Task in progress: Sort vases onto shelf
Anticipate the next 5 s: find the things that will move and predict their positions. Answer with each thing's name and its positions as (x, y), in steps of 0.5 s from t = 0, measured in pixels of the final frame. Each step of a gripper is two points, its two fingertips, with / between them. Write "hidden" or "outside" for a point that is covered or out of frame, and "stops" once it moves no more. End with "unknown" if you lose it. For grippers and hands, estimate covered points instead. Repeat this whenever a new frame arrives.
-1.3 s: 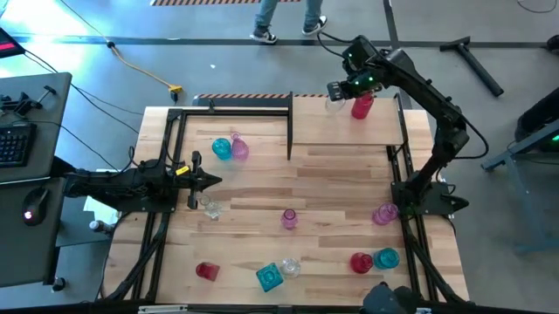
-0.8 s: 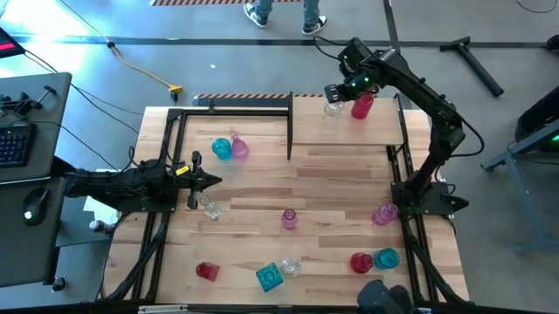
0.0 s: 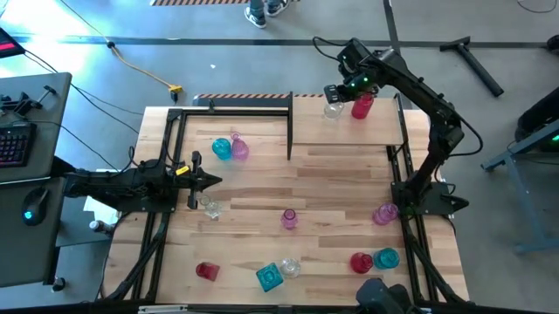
robot's right gripper: (339, 101)/(339, 101) (338, 100)/(339, 100) (337, 99)/(338, 99) (337, 99)/(338, 99) (336, 99)/(340, 98) (336, 99)/(339, 98) (335, 99)/(340, 98) (335, 98)/(341, 97) (338, 96)/(343, 96) (338, 108)/(343, 106) (333, 126)/(338, 121)

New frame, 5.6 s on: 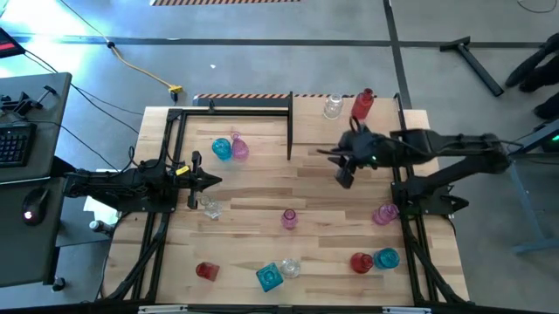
robot's left gripper: (222, 181)/(222, 181) (222, 181)/(222, 181) (222, 181)/(222, 181) (222, 181)/(222, 181) (222, 181)/(222, 181) (222, 181)/(222, 181) (222, 181)/(222, 181) (222, 181)/(222, 181) (221, 175)/(221, 175) (213, 162)/(213, 162) (216, 140)/(216, 140)
robot's right gripper: (329, 158)/(332, 152) (334, 177)/(336, 171) (336, 184)/(336, 178) (342, 185)/(342, 178) (349, 184)/(349, 177) (348, 189)/(347, 183) stops

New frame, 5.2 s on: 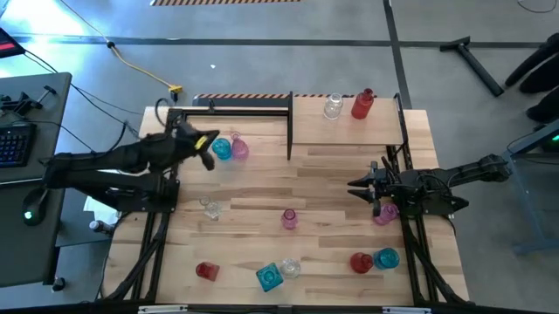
robot's left gripper: (221, 130)/(221, 130) (236, 118)/(236, 118) (244, 122)/(244, 122) (241, 129)/(242, 130) (235, 132)/(238, 134) (236, 135)/(240, 138) stops

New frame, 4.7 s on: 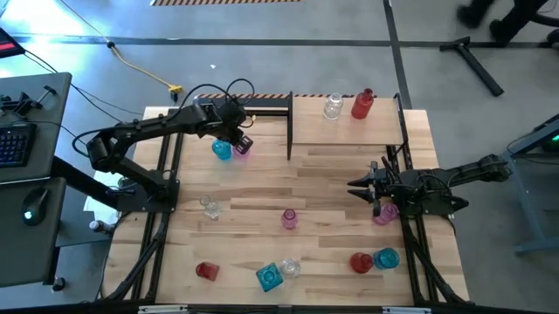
pink teardrop vase: (239, 147) (240, 147) (240, 147) (242, 148) (245, 148) (247, 145) (250, 138) (255, 129) (262, 120) (271, 110) (284, 102)
robot's left gripper: (239, 136)/(240, 137) (238, 136)/(238, 137) (238, 136)/(238, 136) (238, 136)/(239, 136) (239, 134)/(239, 134) (239, 130)/(240, 130) (240, 123)/(241, 124) (243, 115)/(244, 116) (248, 109)/(248, 109) (256, 99)/(256, 99) (267, 89)/(268, 89)

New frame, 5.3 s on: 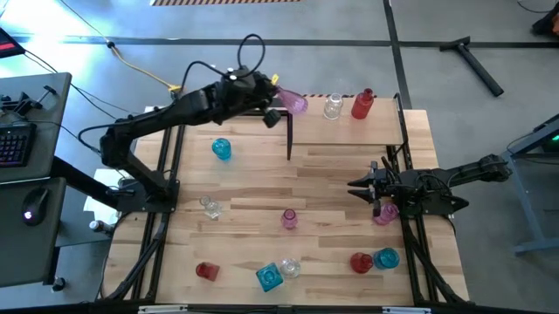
pink teardrop vase: (293, 101) (301, 105) (302, 105) (301, 104) (300, 104) (301, 105) (302, 106) stops
robot's left gripper: (278, 89)/(278, 89) (292, 94)/(292, 94) (296, 93)/(296, 94) (294, 90)/(294, 91) (292, 88)/(293, 89) (295, 90)/(295, 90) (295, 89)/(295, 90) (295, 90)/(295, 91) (296, 92)/(297, 93) stops

